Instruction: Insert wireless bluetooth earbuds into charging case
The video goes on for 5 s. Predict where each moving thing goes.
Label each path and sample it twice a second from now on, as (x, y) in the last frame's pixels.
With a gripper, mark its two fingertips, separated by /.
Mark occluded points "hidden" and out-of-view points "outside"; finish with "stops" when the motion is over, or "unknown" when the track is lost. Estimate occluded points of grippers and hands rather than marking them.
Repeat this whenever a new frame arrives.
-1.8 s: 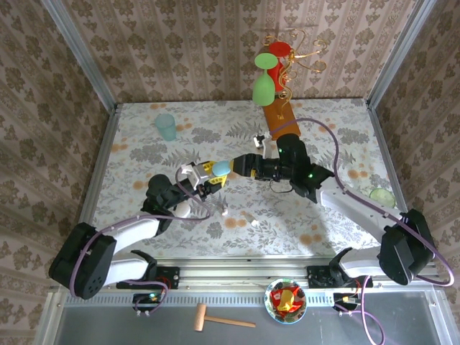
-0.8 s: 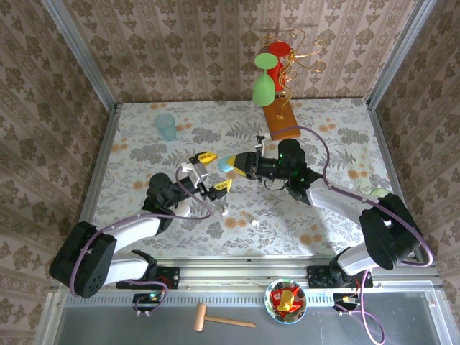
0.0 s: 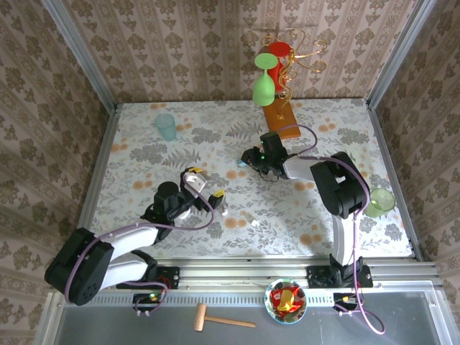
light blue earbud case: (243, 162) (249, 159) (253, 158) (253, 157) (253, 157) (253, 157) (253, 157) (253, 157) (253, 157) hidden hidden
white oval charging case: (183, 211) (183, 211) (183, 211) (183, 211) (183, 211) hidden hidden hidden (232, 185) (232, 177) (231, 167)
robot's left gripper: (204, 171)/(223, 188) (191, 173)/(213, 184) (170, 184)/(194, 183) (173, 203)/(196, 201) (182, 212)/(200, 212) (183, 214)/(197, 214) (187, 212)/(196, 213) (214, 185)/(221, 191) (231, 184)/(235, 192) (233, 184)/(236, 193) (226, 171)/(237, 191)
robot's right gripper: (243, 157)/(247, 159) (251, 152)/(257, 156) (256, 151)/(274, 157) (258, 157)/(279, 159) (260, 158)/(280, 159) (260, 158)/(280, 159) (261, 157)/(280, 159) (254, 166)/(269, 168) (239, 180)/(249, 182) (235, 183)/(238, 184) (236, 173)/(237, 174)

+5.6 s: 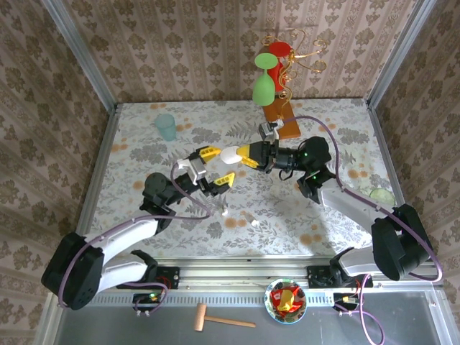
white oval charging case: (231, 155) (230, 155) (228, 155) (228, 155) (230, 159) (229, 169) (229, 173) (228, 174) (228, 177) (226, 175) (223, 171)
robot's left gripper: (222, 151)/(234, 173) (227, 148)/(235, 168) (228, 151)/(234, 165) (229, 153)/(233, 163) (230, 157)/(233, 165) (227, 168)/(231, 176) (228, 174)/(231, 181) (228, 175)/(231, 182) (229, 179)/(231, 186) (229, 180)/(231, 189) (222, 174)/(225, 181)
robot's right gripper: (238, 153)/(238, 155) (237, 152)/(236, 154) (235, 153)/(234, 155) (235, 153)/(234, 155) (240, 152)/(239, 158) (239, 177)/(246, 162) (236, 183)/(242, 164) (234, 180)/(240, 163) (236, 175)/(243, 160) (236, 165)/(245, 152) (246, 173)/(256, 160)

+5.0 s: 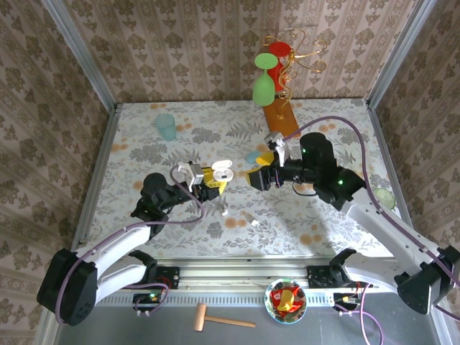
robot's right gripper: (245, 173)/(256, 160) (248, 203)/(261, 197) (237, 212)/(246, 207) (242, 219)/(248, 215) (247, 223)/(252, 220) (249, 224)/(255, 221) (248, 226)/(254, 222) (246, 226)/(252, 222) (248, 228)/(252, 225) stops

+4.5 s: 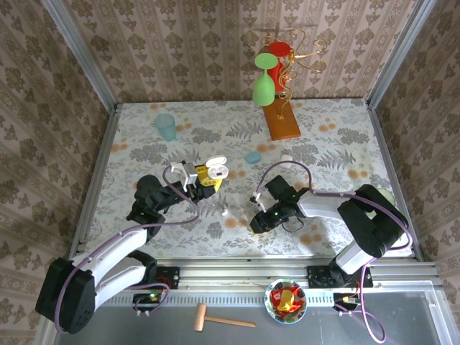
white oval charging case: (217, 168) (218, 169) (219, 170) (221, 171) (222, 171) (225, 173) (229, 172) (233, 170) (238, 168) (242, 166) (243, 165)
robot's left gripper: (217, 171)/(221, 178) (218, 171)/(221, 179) (219, 172)/(223, 180) (220, 173)/(223, 180) (221, 174)/(224, 181) (224, 175)/(227, 183) (229, 172)/(233, 180) (231, 173)/(234, 181) (237, 167)/(241, 175) (244, 165)/(249, 172) (245, 163)/(250, 171)
robot's right gripper: (250, 229)/(253, 228) (249, 228)/(252, 226) (249, 227)/(251, 226) (248, 226)/(250, 226) (267, 198)/(269, 198) (282, 196)/(283, 196) (281, 179)/(282, 180) (281, 177)/(282, 177) (257, 166)/(259, 167) (246, 163)/(247, 163) (242, 162)/(243, 162)

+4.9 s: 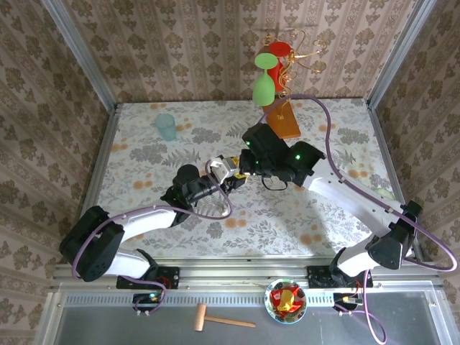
white oval charging case: (243, 165) (242, 166) (231, 161) (219, 156) (213, 155) (212, 157) stops
robot's left gripper: (246, 163)/(250, 170) (244, 163)/(249, 170) (244, 161)/(250, 168) (224, 155)/(230, 162) (208, 158)/(215, 165) stops
robot's right gripper: (242, 161)/(243, 161) (240, 162)/(242, 162) (236, 161)/(246, 161) (250, 167)/(265, 165) (238, 187)/(247, 188) (226, 201)/(232, 203) (222, 208)/(228, 210) (220, 209)/(226, 211) stops

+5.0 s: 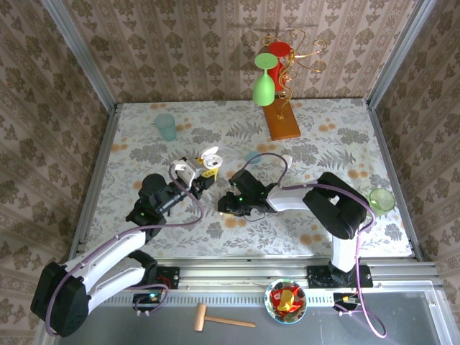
white earbud: (221, 212) (221, 212) (219, 213) (217, 213) (216, 213) (216, 215) (214, 218) (213, 218) (210, 219) (208, 221) (230, 216)
robot's right gripper: (218, 209)/(222, 210) (216, 207)/(221, 207) (214, 211)/(218, 211) (213, 209)/(219, 209) (210, 206)/(216, 206) (210, 211)/(215, 210) (209, 215)/(213, 215) (208, 217)/(212, 216) (208, 218)/(212, 217) (209, 219)/(210, 219) (235, 212)/(237, 211)

